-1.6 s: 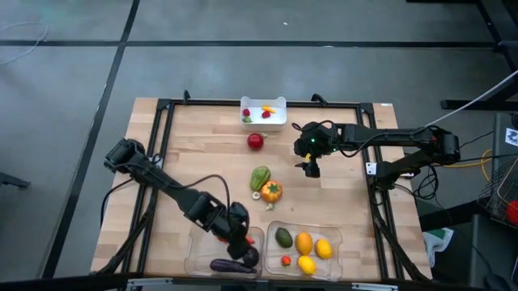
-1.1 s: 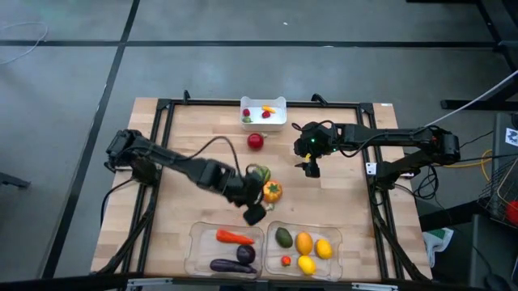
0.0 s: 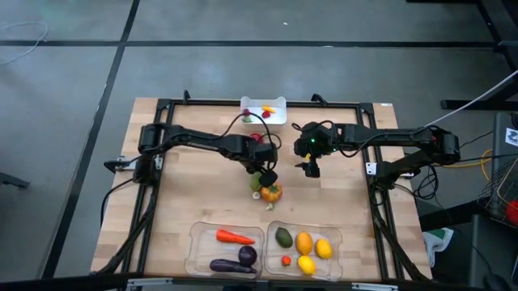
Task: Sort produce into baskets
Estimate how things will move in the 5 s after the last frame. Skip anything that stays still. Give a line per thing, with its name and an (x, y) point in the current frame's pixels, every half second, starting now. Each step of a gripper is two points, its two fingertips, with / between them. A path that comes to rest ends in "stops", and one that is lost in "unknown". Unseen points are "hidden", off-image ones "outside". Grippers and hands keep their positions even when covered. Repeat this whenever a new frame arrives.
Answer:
green chayote: (259, 179) (258, 178) (257, 178) (254, 181) (246, 199) (233, 241) (235, 245) stops
robot's left gripper: (256, 167)/(268, 179) (253, 168)/(266, 180) (251, 169)/(263, 180) (251, 169)/(262, 180) (246, 190)/(253, 205) (232, 228)/(236, 246) (235, 229)/(240, 251) (240, 218)/(241, 242) (253, 209)/(256, 232) (259, 191)/(260, 213) (254, 181)/(256, 201)

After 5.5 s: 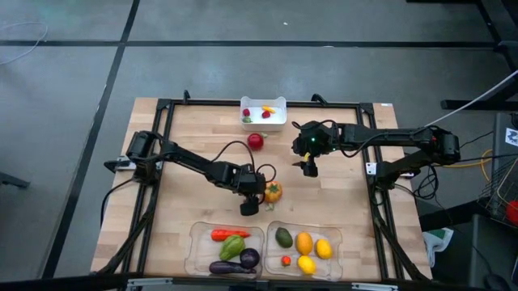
robot's left gripper: (257, 186)/(259, 199) (257, 189)/(258, 196) (257, 191)/(257, 194) (257, 191)/(257, 193) (258, 189)/(258, 191) (259, 178)/(259, 179) (258, 147)/(259, 148) (257, 114)/(258, 115) (252, 108)/(253, 109) (249, 113)/(250, 113) (248, 116)/(249, 117)

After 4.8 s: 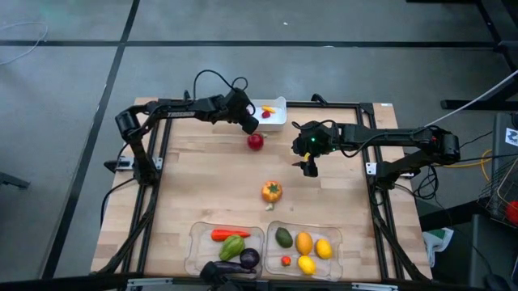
robot's left gripper: (248, 116)/(249, 117) (247, 115)/(251, 118) (250, 113)/(255, 118) (249, 110)/(258, 116) (254, 119)/(261, 125) (250, 136)/(256, 144) (249, 136)/(256, 144) (249, 137)/(257, 144) (250, 137)/(258, 144) (254, 145)/(261, 153) (257, 147)/(264, 155)
robot's right gripper: (292, 164)/(292, 148) (292, 164)/(292, 148) (292, 164)/(292, 148) (292, 164)/(292, 148) (292, 164)/(292, 148) (292, 164)/(292, 148) (291, 163)/(290, 147) (290, 162)/(289, 147) (288, 160)/(288, 145) (277, 161)/(278, 146) (274, 161)/(274, 146)

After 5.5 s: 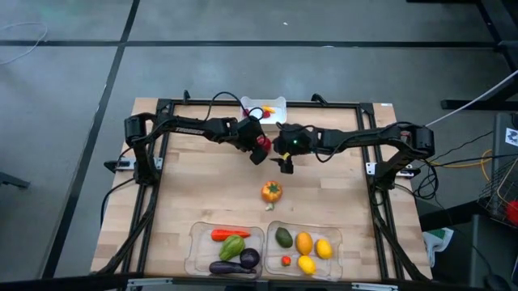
robot's left gripper: (257, 147)/(264, 155) (257, 147)/(264, 155) (257, 147)/(264, 155) (257, 147)/(264, 155) (258, 143)/(265, 151) (255, 127)/(262, 134) (243, 109)/(251, 116) (237, 114)/(245, 121) stops
robot's right gripper: (270, 158)/(271, 143) (268, 156)/(269, 141) (268, 156)/(269, 139) (268, 152)/(270, 135) (268, 152)/(270, 135) (268, 150)/(272, 133) (260, 146)/(263, 130) (260, 145)/(264, 130) (262, 148)/(265, 134) (263, 150)/(266, 136) (264, 149)/(267, 138)

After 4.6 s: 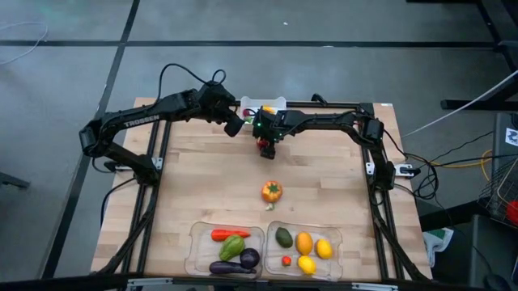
red pomegranate: (265, 144) (268, 145) (274, 157) (279, 186) (291, 220) (290, 235) (286, 237) (285, 235) (287, 235) (292, 238) (294, 238)
robot's left gripper: (236, 115)/(244, 122) (236, 114)/(244, 123) (233, 115)/(239, 125) (233, 117)/(239, 127) (236, 125)/(242, 135) (238, 134)/(244, 144) stops
robot's right gripper: (263, 150)/(266, 136) (266, 150)/(269, 139) (274, 162)/(276, 150) (283, 194)/(282, 180) (296, 228)/(292, 211) (295, 242)/(291, 227) (290, 242)/(284, 228) (288, 240)/(283, 225) (288, 241)/(281, 223) (285, 230)/(279, 210) (273, 192)/(273, 172)

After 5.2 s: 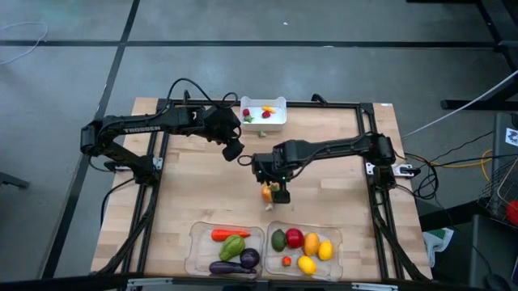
orange persimmon: (271, 192) (271, 192) (271, 192) (272, 191) (274, 189) (275, 188) (276, 188) (277, 188) (280, 189) (283, 189) (297, 213)
robot's right gripper: (275, 196)/(275, 176) (270, 198)/(269, 179) (269, 197)/(267, 178) (270, 199)/(269, 180) (270, 197)/(269, 179) (270, 196)/(270, 178) (270, 195)/(270, 180) (273, 195)/(273, 180) (274, 194)/(274, 179) (279, 198)/(278, 182) (294, 221)/(291, 203)

